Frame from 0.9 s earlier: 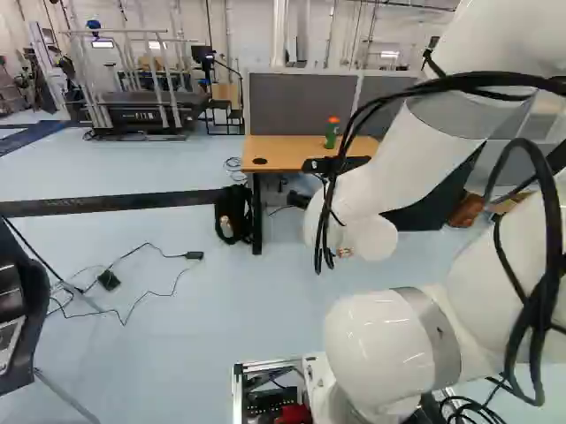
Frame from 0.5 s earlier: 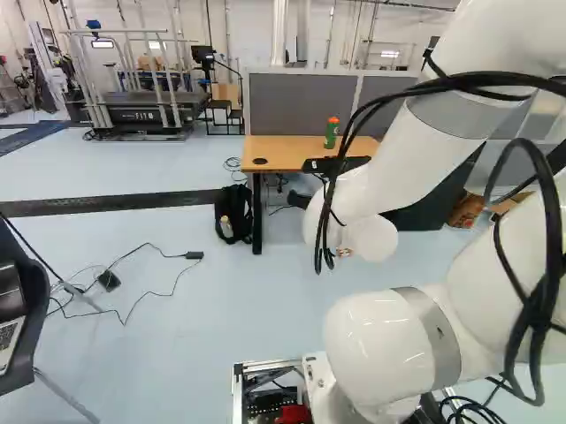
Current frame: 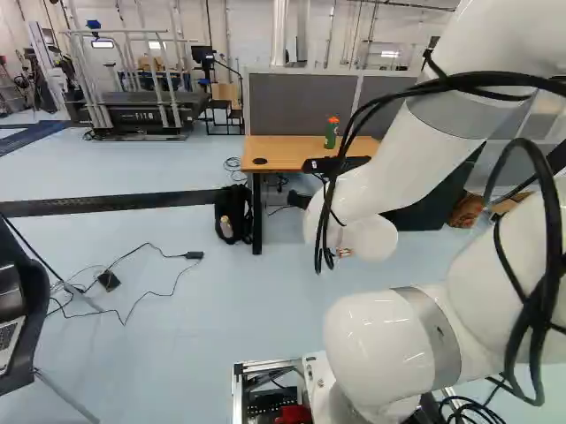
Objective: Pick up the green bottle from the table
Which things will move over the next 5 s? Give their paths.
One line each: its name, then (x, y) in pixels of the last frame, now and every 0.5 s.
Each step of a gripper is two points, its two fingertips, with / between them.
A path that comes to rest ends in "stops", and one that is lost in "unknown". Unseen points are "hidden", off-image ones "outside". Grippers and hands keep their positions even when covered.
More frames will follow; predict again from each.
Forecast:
green bottle with orange cap: (332, 132) (332, 132) (316, 135) (301, 137) (291, 140) (291, 145) (291, 152) (291, 159) (292, 166) (293, 173) (293, 175)

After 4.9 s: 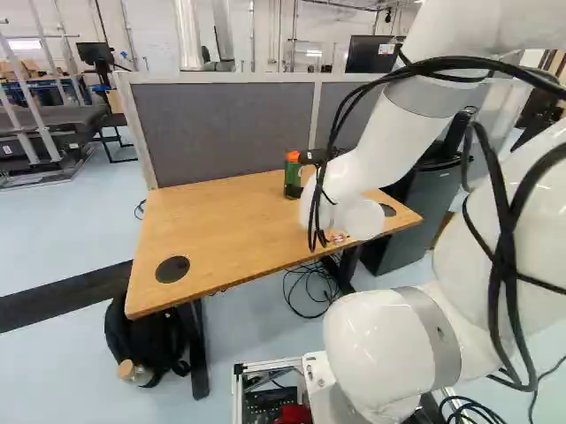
green bottle with orange cap: (293, 175) (293, 175) (293, 175) (293, 175) (293, 175) hidden hidden hidden hidden hidden (302, 168)
robot's right gripper: (287, 183)/(324, 182) (285, 176)/(320, 176) (283, 174)/(316, 173) (281, 173)/(313, 173) (280, 173)/(310, 173) (278, 176)/(308, 175) (285, 175)/(300, 175) (286, 174)/(299, 174) (287, 170)/(300, 170) stops

